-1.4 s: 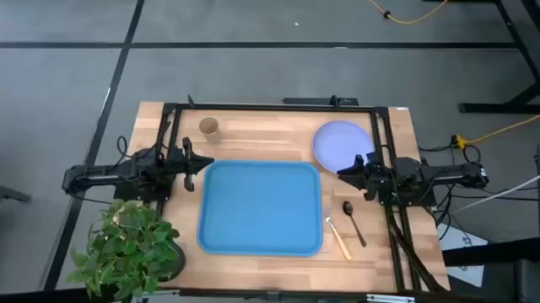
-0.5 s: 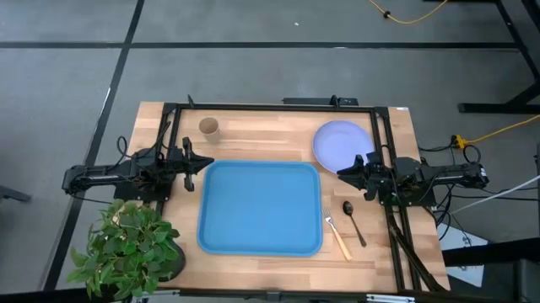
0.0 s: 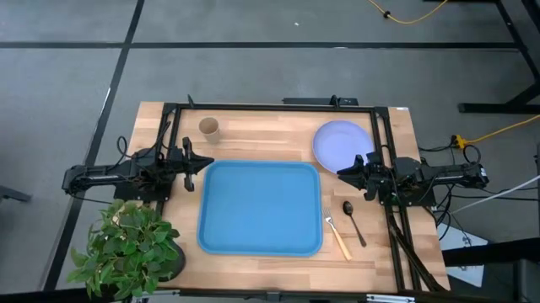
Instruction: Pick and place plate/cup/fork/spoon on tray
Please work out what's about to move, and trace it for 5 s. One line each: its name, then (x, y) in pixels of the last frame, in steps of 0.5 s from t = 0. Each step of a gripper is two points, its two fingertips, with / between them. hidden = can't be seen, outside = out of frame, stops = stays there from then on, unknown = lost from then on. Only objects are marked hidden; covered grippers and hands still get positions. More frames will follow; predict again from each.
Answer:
robot's left gripper: (214, 160)/(214, 160) (214, 160)/(214, 160) (206, 142)/(206, 142) (196, 134)/(196, 134) (183, 123)/(183, 123) (197, 109)/(197, 109) (211, 105)/(211, 105) (218, 111)/(218, 111) (216, 107)/(216, 107) (210, 115)/(212, 116) (216, 124)/(219, 128)
robot's right gripper: (338, 177)/(337, 173) (339, 177)/(337, 173) (339, 177)/(337, 173) (340, 175)/(339, 171) (340, 171)/(339, 166) (339, 171)/(339, 166) (339, 175)/(338, 170) (339, 169)/(339, 163) stops

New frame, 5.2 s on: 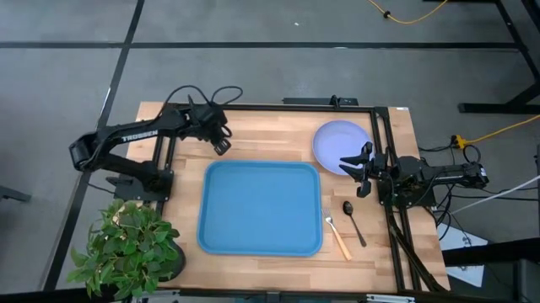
robot's left gripper: (221, 132)/(224, 136) (218, 126)/(221, 129) (220, 125)/(224, 127) (215, 120)/(219, 122) (217, 127)/(222, 129) (230, 127)/(230, 127) (244, 136)/(244, 136) (231, 170)/(231, 170) (227, 177)/(228, 178) stops

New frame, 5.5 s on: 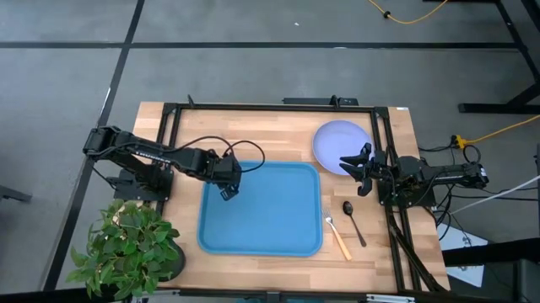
robot's left gripper: (228, 174)/(231, 178) (232, 167)/(234, 172) (234, 163)/(237, 168) (255, 142)/(258, 147) (258, 113)/(261, 118) (228, 118)/(231, 123) (222, 136)/(225, 140) (216, 147)/(218, 151) (217, 150)/(218, 155) stops
robot's right gripper: (340, 164)/(340, 158) (340, 164)/(340, 159) (339, 165)/(339, 160) (349, 156)/(350, 150) (361, 137)/(363, 132) (372, 130)/(375, 125) (372, 128)/(375, 124) (372, 127)/(375, 123) (362, 132)/(366, 128) stops

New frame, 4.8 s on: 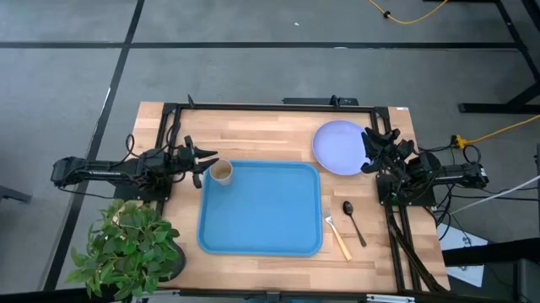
robot's right gripper: (362, 132)/(366, 128) (362, 132)/(366, 128) (362, 133)/(366, 128) (360, 133)/(364, 129) (341, 143)/(344, 137) (337, 161)/(340, 156) (341, 177)/(344, 173) (340, 182)/(343, 176) (341, 177)/(343, 172) (337, 177)/(340, 172) (333, 163)/(333, 163)

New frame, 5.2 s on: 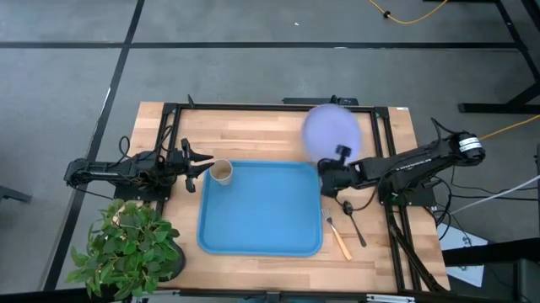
lavender plate: (332, 136) (283, 172) (272, 202) (266, 210) (267, 213) (267, 215) (267, 215) (267, 215) (265, 214) (262, 213) (259, 212)
robot's right gripper: (322, 166)/(323, 166) (292, 204)/(292, 203) (284, 233)/(284, 233) (280, 240)/(280, 239) (280, 242)/(279, 239) (295, 231)/(295, 228) (308, 235)/(309, 231) (304, 228)/(305, 225) (298, 226)/(299, 223) (294, 225)/(294, 222) (304, 218)/(305, 215)

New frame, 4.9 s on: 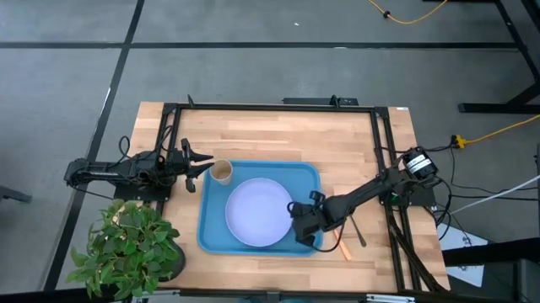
robot's right gripper: (301, 220)/(302, 217) (319, 220)/(321, 218) (333, 231)/(336, 229) (330, 237)/(332, 235) (335, 233)/(338, 232) stops

